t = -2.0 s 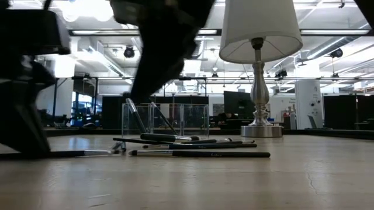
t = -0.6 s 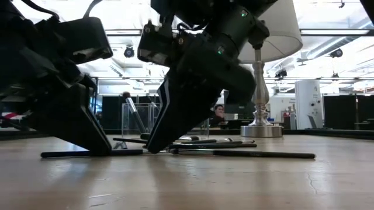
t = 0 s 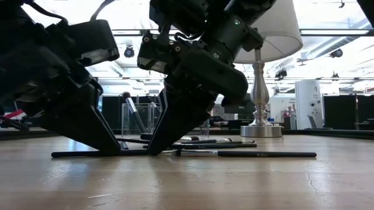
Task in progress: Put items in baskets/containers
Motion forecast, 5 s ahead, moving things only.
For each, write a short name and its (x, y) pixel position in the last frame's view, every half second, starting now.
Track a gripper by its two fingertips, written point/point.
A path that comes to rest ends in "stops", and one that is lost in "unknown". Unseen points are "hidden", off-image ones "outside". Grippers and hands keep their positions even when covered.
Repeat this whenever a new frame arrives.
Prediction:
slim black makeup brush: (114, 153) (142, 148) (159, 145) (160, 145) (160, 146) (160, 146) (160, 146) (161, 146) (156, 122) (154, 86) (154, 48)
black brush with silver ferrule: (123, 146) (125, 146) (127, 147) (129, 147) (131, 148) (131, 148) (131, 148) (130, 147) stops
robot's left gripper: (113, 150)/(113, 150) (122, 133)/(122, 133) (122, 52)/(122, 51) (100, 60)/(100, 59) (87, 86)/(87, 85) (84, 87)/(84, 86) (86, 86)/(86, 86) (87, 86)/(87, 85) (93, 70)/(93, 69) (96, 23)/(97, 18) (89, 19)/(93, 6)
robot's right gripper: (159, 175)/(157, 172) (179, 168)/(178, 168) (183, 116)/(183, 116) (186, 121)/(186, 121) (156, 124)/(154, 122) (148, 136)/(148, 132) (148, 154)/(148, 150) (148, 155)/(148, 154) (147, 136)/(147, 136) (145, 61)/(145, 62) (172, 48)/(172, 48)

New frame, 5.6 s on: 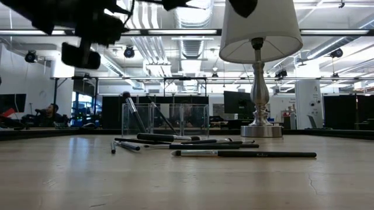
slim black makeup brush: (153, 2) hidden hidden hidden hidden (158, 1) (165, 1) (176, 3) hidden hidden hidden
robot's left gripper: (126, 27)/(129, 15) (138, 17)/(140, 4) outside outside outside outside (157, 17)/(157, 15) (172, 27)/(172, 26) (170, 3)/(170, 2) outside outside
robot's right gripper: (164, 6)/(164, 5) outside outside outside outside outside outside outside/(201, 9) outside outside outside

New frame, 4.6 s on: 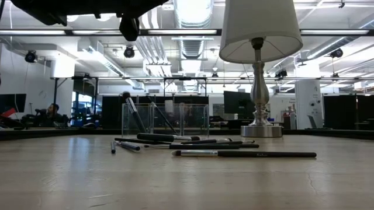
slim black makeup brush: hidden hidden hidden hidden hidden hidden (190, 38) (190, 80) (190, 97) (190, 113) (191, 116)
robot's left gripper: outside outside outside outside (167, 2)/(166, 0) (166, 20)/(166, 12) (147, 45)/(148, 27) (123, 28)/(123, 6) (116, 27)/(116, 7) (113, 32)/(115, 12) (109, 45)/(111, 26)
robot's right gripper: outside outside outside outside outside outside (183, 34)/(183, 34) (184, 65)/(185, 65) (189, 85)/(190, 85) (182, 75)/(191, 77) (197, 90)/(194, 89)

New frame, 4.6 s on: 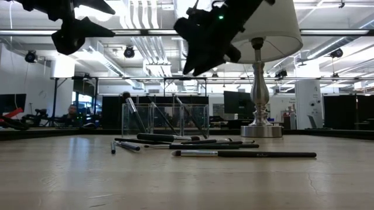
thick black makeup brush: (168, 138) (169, 138) (170, 138) (171, 138) (172, 134) (151, 70) (137, 14) (137, 1) (138, 1) (140, 1) (146, 1)
robot's left gripper: (113, 33)/(114, 14) (106, 52)/(109, 34) (99, 50)/(101, 29) (99, 50)/(101, 29) (99, 50)/(101, 29) (94, 50)/(98, 26) outside outside outside outside outside
robot's right gripper: (186, 76)/(194, 77) (188, 94)/(183, 91) (167, 126)/(161, 123) (171, 143)/(166, 141) (168, 143)/(166, 142) (145, 71)/(144, 70) (124, 5)/(122, 2) outside outside outside outside

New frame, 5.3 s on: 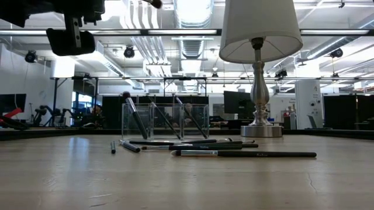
thick black makeup brush: (151, 1) hidden hidden hidden hidden hidden hidden hidden hidden (163, 7) (157, 37)
robot's left gripper: outside outside outside outside outside outside outside outside outside (134, 27)/(134, 19) (106, 23)/(106, 14)
robot's right gripper: outside outside outside outside outside outside outside outside outside outside (152, 48)/(155, 50)

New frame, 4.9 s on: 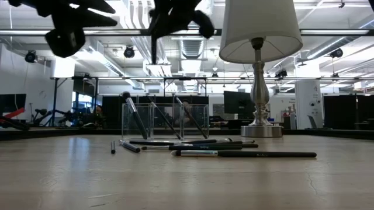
long black tapered makeup brush: (244, 154) (244, 154) (244, 154) (244, 154) (244, 154) (244, 154) (242, 154) (241, 153) (220, 152) (189, 149) (190, 148)
thick black makeup brush: (154, 30) (172, 64) (191, 98) (197, 112) (194, 113) (191, 114) stops
robot's left gripper: (113, 21)/(113, 12) (97, 22)/(97, 13) (100, 26)/(100, 18) (98, 31)/(98, 23) (85, 61)/(86, 54) (85, 65)/(86, 58) (83, 62)/(84, 55) (80, 61)/(81, 53) (80, 60)/(81, 53) (79, 67)/(80, 60) (76, 77)/(77, 69)
robot's right gripper: (150, 37)/(153, 39) (184, 68)/(186, 69) (195, 91)/(199, 93) (184, 78)/(190, 80) (215, 92)/(215, 95) (228, 130)/(224, 128) (214, 164)/(211, 158) (219, 180)/(218, 180) (170, 107)/(170, 107) (171, 103)/(171, 103) (180, 123)/(183, 124)

